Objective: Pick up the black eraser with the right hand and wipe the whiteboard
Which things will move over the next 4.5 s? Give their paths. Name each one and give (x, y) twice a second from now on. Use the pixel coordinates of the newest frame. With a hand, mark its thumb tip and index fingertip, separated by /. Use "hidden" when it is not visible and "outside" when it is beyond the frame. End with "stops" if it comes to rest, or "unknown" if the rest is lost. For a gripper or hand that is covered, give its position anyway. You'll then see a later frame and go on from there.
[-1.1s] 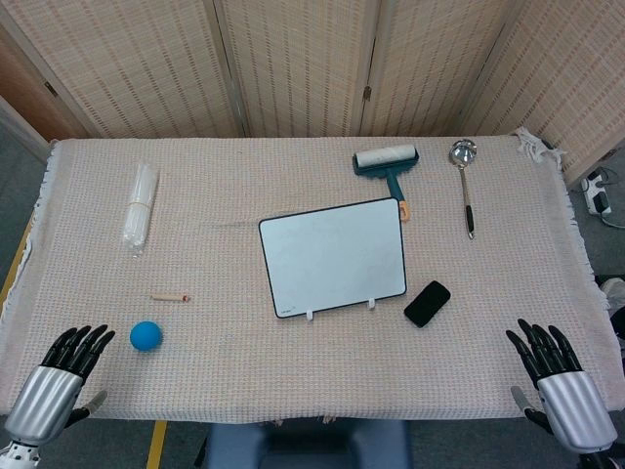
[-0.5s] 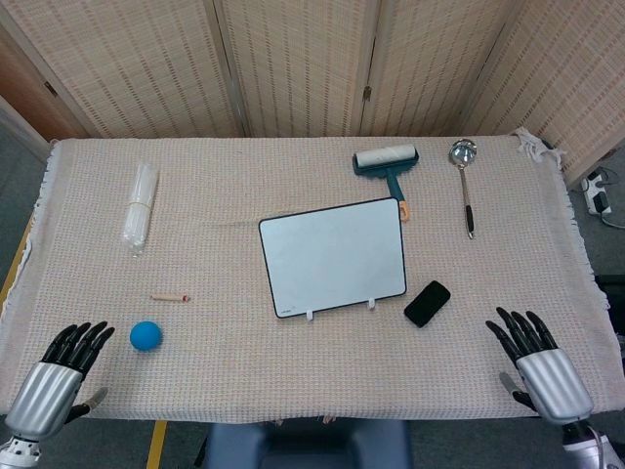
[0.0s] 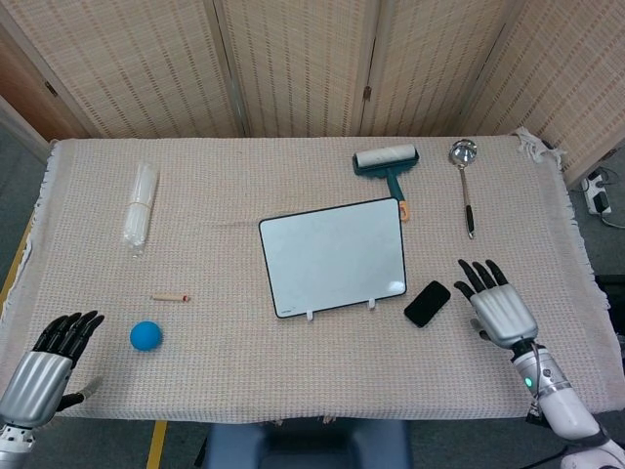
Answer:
black eraser: (427, 304) (427, 304) (427, 304) (427, 303) (428, 300) (397, 285) (369, 268) (356, 256) stops
left robot hand: (101, 378)/(103, 317) (98, 377)/(100, 316) (97, 377)/(99, 315) (96, 377)/(98, 315) (96, 377)/(98, 315) (97, 378)/(99, 316) (94, 380)/(94, 317) (89, 381)/(86, 317) stops
right robot hand: (472, 320)/(455, 284) (445, 315)/(429, 283) (433, 309)/(419, 282) (431, 308)/(418, 284) (431, 305)/(420, 281) (401, 291)/(389, 265) (372, 276)/(361, 249) (358, 265)/(348, 239) (355, 266)/(343, 233) (358, 275)/(343, 236)

